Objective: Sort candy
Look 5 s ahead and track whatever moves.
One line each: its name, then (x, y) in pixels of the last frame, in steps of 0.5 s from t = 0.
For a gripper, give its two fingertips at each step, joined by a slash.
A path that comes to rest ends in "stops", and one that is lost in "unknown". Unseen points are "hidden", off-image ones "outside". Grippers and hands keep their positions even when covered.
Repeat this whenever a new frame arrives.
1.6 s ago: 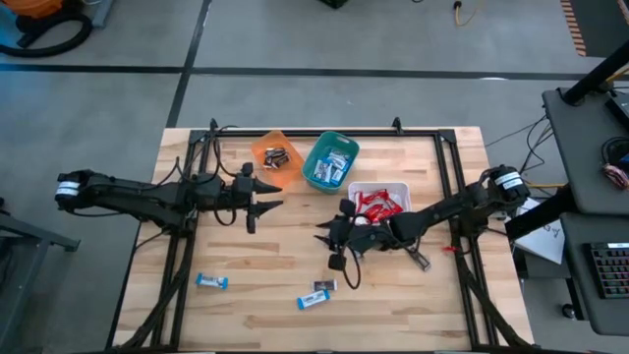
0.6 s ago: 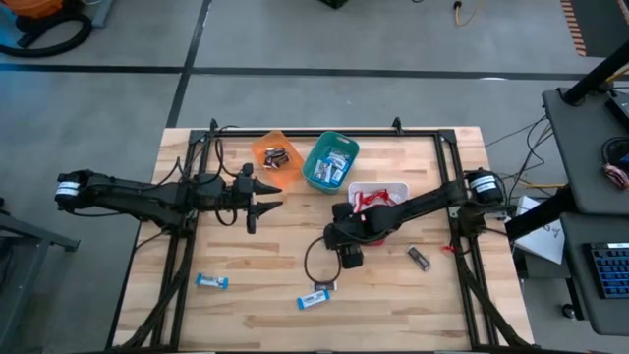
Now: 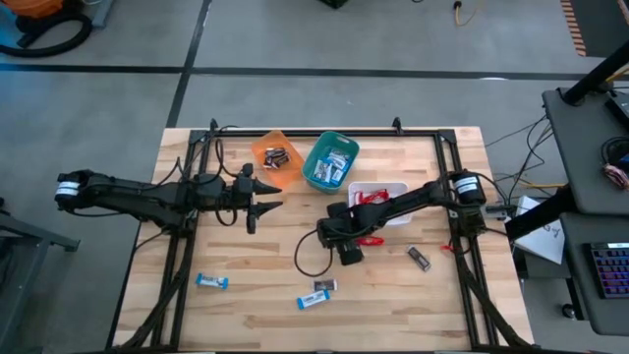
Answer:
brown candy bar: hidden hidden hidden (317, 246) (291, 218) (281, 153) (277, 161) (279, 166) (281, 169) stops
robot's left gripper: (281, 192)/(283, 202) (281, 192)/(283, 202) (281, 191)/(282, 202) (267, 186)/(268, 196) (259, 184)/(259, 194) (257, 183)/(258, 194) (255, 181)/(256, 192) (255, 182)/(256, 193) (263, 190)/(263, 200) (270, 228)/(271, 237) (234, 262)/(233, 271)
robot's right gripper: (338, 243)/(334, 231) (336, 242)/(335, 238) (332, 242)/(331, 241) (317, 243)/(317, 243) (292, 217)/(292, 217) (290, 149)/(290, 149) (281, 148)/(281, 148) (280, 154)/(282, 152) (282, 160)/(286, 152) (302, 186)/(304, 178) (321, 220)/(322, 210)

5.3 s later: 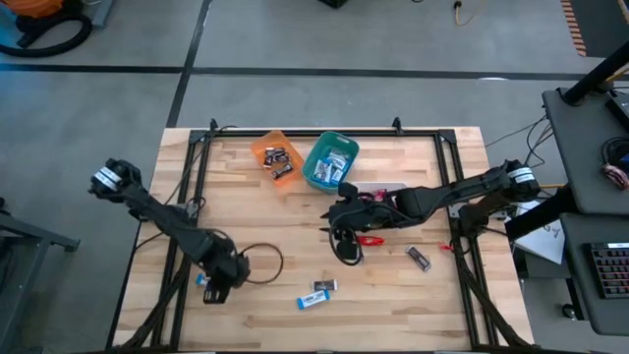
blue and white candy bar: (212, 281) hidden hidden hidden hidden hidden (283, 253) (295, 245) (307, 242) (315, 242) (317, 241)
robot's left gripper: (224, 276)/(222, 286) (217, 277)/(215, 291) (215, 273)/(214, 286) (216, 275)/(215, 286) (219, 280)/(219, 285) (251, 263)/(250, 269) (285, 245)/(285, 251) (298, 235)/(299, 241) (308, 237)/(308, 243) (319, 238)/(319, 245) (319, 237)/(320, 243)
robot's right gripper: (321, 228)/(322, 219) (321, 229)/(321, 220) (321, 230)/(321, 221) (321, 230)/(321, 221) (321, 230)/(321, 221) (318, 240)/(318, 231) (314, 242)/(313, 232) (311, 240)/(311, 230) (311, 248)/(309, 230) (311, 249)/(309, 230) (311, 244)/(310, 236)

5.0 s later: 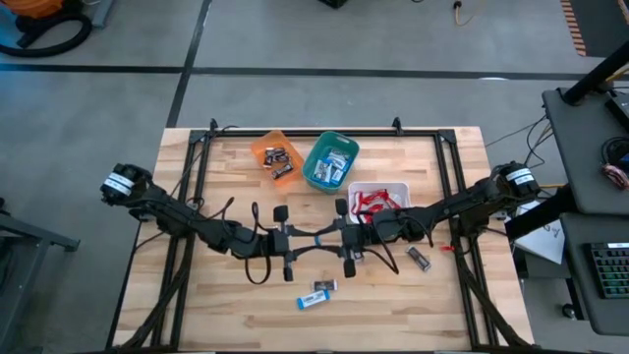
blue and white candy bar: (317, 241) (317, 240) (314, 225) (321, 175) (329, 161) (331, 160) (332, 159) stops
robot's left gripper: (319, 237)/(320, 243) (319, 236)/(320, 244) (316, 232)/(318, 245) (290, 218)/(293, 230) (282, 216)/(285, 228) (281, 217)/(284, 227) (281, 220)/(284, 231) (290, 245)/(289, 256) (305, 271)/(304, 283) (314, 275)/(312, 291) (322, 274)/(320, 290)
robot's right gripper: (311, 244)/(310, 236) (311, 242)/(310, 237) (309, 231)/(309, 226) (314, 173)/(315, 169) (332, 135)/(335, 134) (332, 144)/(335, 142) (330, 148)/(339, 143) (328, 164)/(336, 156) (333, 222)/(338, 210) (338, 251)/(341, 238) (338, 251)/(342, 237)

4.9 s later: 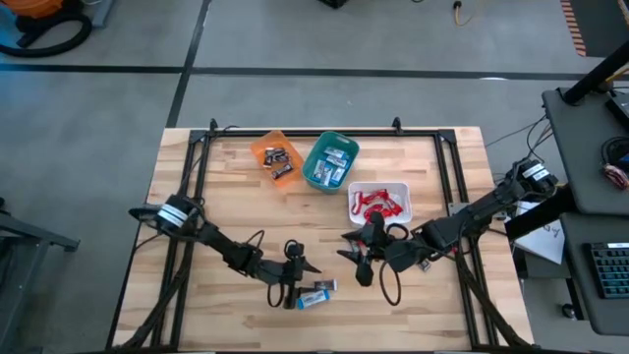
brown candy bar: (324, 285) (324, 285) (324, 280) (323, 280) (318, 263) (301, 217) (283, 174) (268, 150) (271, 148) (276, 158) (276, 159)
robot's left gripper: (320, 274)/(319, 290) (326, 275)/(324, 291) (325, 275)/(324, 285) (325, 278)/(325, 282) (323, 271)/(323, 275) (302, 213)/(302, 216) (283, 171)/(285, 173) (269, 151)/(270, 152) (272, 148)/(273, 149) (271, 146)/(275, 152) (282, 160)/(284, 167)

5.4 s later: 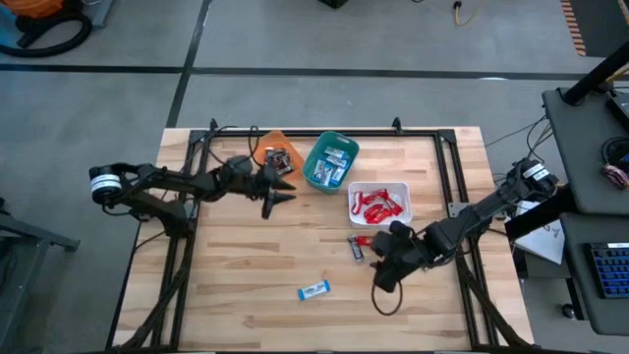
red candy bar: (370, 241) (370, 241) (369, 240) (368, 240) (366, 239) (364, 239) (364, 238) (363, 237) (356, 237) (356, 216) (363, 202)
robot's left gripper: (295, 189)/(295, 196) (299, 211)/(298, 219) (299, 213)/(299, 221) (299, 212)/(299, 220) (300, 212)/(299, 220) (300, 212)/(299, 220) (299, 212)/(299, 220) (299, 212)/(299, 220) (300, 215)/(299, 223) (300, 227)/(299, 235) (297, 246)/(294, 254)
robot's right gripper: (370, 265)/(375, 252) (384, 261)/(388, 248) (382, 254)/(386, 243) (378, 249)/(383, 238) (373, 255)/(377, 243) (372, 249)/(376, 237) (369, 249)/(373, 239) (371, 244)/(371, 243) (363, 248)/(363, 248) (366, 223)/(366, 222) (373, 211)/(374, 211)

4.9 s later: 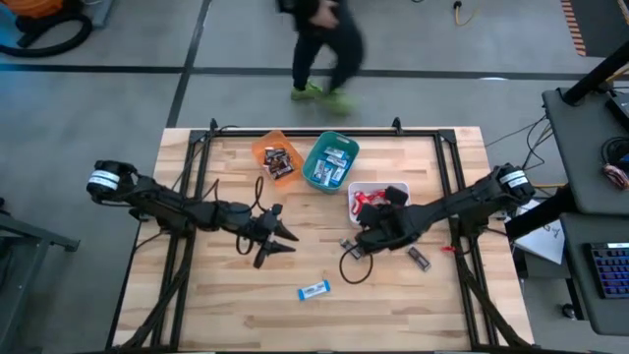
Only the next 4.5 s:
robot's left gripper: (298, 241)/(296, 250) (293, 259)/(290, 268) (291, 263)/(288, 272) (289, 271)/(287, 280) (309, 287)/(308, 297) (310, 283)/(309, 295) (310, 278)/(310, 298) (315, 282)/(315, 301) (314, 282)/(316, 297) (314, 286)/(315, 293)
robot's right gripper: (374, 212)/(374, 212) (373, 212)/(374, 210) (369, 214)/(374, 208) (360, 224)/(365, 217) (360, 235)/(364, 227) (359, 237)/(362, 229) stops

